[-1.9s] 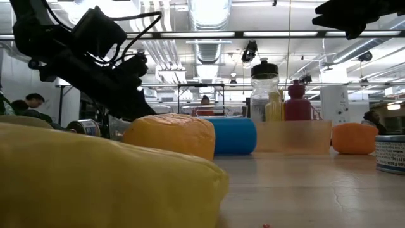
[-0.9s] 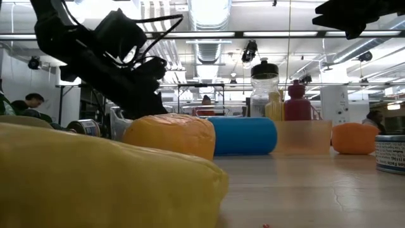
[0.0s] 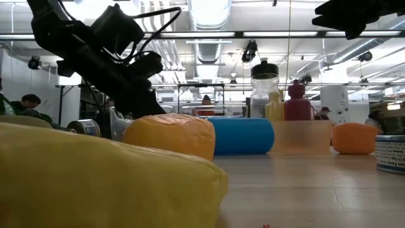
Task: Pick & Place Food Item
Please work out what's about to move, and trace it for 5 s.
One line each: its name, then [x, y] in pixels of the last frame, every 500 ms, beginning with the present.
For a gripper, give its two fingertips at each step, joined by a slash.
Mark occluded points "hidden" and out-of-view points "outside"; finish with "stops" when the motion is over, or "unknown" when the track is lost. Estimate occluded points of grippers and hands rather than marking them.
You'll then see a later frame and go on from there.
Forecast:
blue water bottle: [228, 136] [227, 136] [230, 136] [233, 136] [233, 136] [233, 136] [234, 135] [235, 133] [236, 131] [241, 136] [241, 136]
robot's left gripper: [173, 125]/[174, 127] [178, 132]/[180, 136] [176, 140]/[178, 143] [180, 139]/[182, 141] [181, 135]/[183, 138] [181, 135]/[183, 138] [182, 135]/[183, 137] [182, 135]/[183, 136] [183, 124]/[183, 124] [181, 117]/[181, 117] [176, 136]/[178, 136]

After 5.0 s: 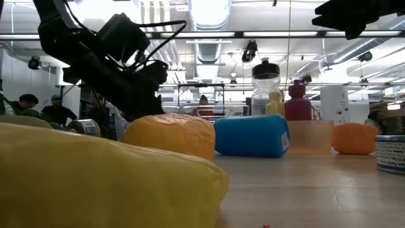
blue water bottle: [241, 136] [241, 136] [241, 136] [241, 136] [241, 136] [238, 136] [231, 136] [222, 133] [208, 121] [199, 95] [199, 71]
robot's left gripper: [176, 136]/[178, 136] [168, 146]/[172, 144] [162, 152]/[164, 150] [170, 147]/[170, 147] [171, 156]/[173, 157] [171, 156]/[171, 156] [169, 134]/[169, 134] [176, 88]/[176, 88] [183, 54]/[183, 54] [190, 24]/[190, 23] outside

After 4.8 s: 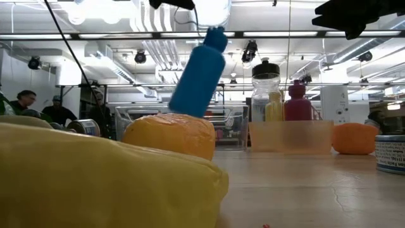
blue water bottle: [199, 75] [198, 66] [196, 65] [211, 70] [225, 72] [232, 74] [240, 79] [246, 82] [250, 78] [251, 79] [253, 79]
robot's left gripper: [193, 8]/[193, 8] outside [194, 16]/[194, 16] [210, 22]/[210, 22] [224, 31]/[224, 31] [227, 29]/[227, 29] [236, 31]/[236, 31] [245, 34]/[245, 34] [251, 28]/[251, 28] [254, 32]/[254, 32] [256, 25]/[256, 25]

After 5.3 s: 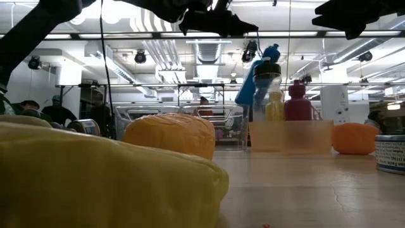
blue water bottle: [257, 77] [258, 79] [260, 91] [264, 89] [269, 91] [273, 99] [271, 105] [268, 110] [265, 116] stops
robot's left gripper: [257, 28]/[257, 28] [260, 27]/[260, 27] [262, 37]/[262, 37] [264, 34]/[264, 34] [267, 35]/[267, 35] [267, 44]/[267, 44] [260, 57]/[260, 57] [253, 68]/[253, 68] [244, 82]/[244, 82] [240, 85]/[240, 85] [238, 88]/[239, 85]

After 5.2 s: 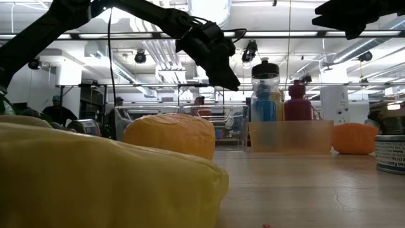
robot's left gripper: [237, 90]/[238, 85] [230, 73]/[231, 67] [212, 50]/[214, 45] [196, 37]/[201, 31] [165, 34]/[174, 27] [97, 62]/[117, 54] [65, 103]/[95, 95] [53, 139]/[85, 129] [63, 138]/[91, 129] [68, 137]/[81, 133] [70, 136]/[72, 135]

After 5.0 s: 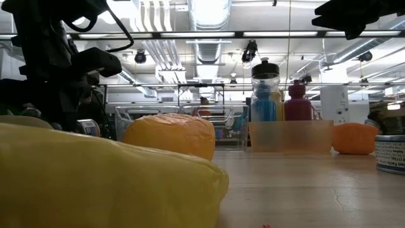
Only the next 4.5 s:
purple toy grapes: hidden hidden [78, 138] [78, 139] [77, 139] [77, 139] [77, 139] [77, 139] [84, 138] [95, 137]
robot's left gripper: [70, 136]/[72, 135] [75, 135]/[75, 135] [99, 128]/[99, 128] [106, 121]/[108, 120] [91, 124]/[116, 113] [83, 141]/[110, 132] [87, 149]/[109, 141] [94, 146]/[102, 144] [98, 145]/[98, 145] [124, 124]/[124, 124]

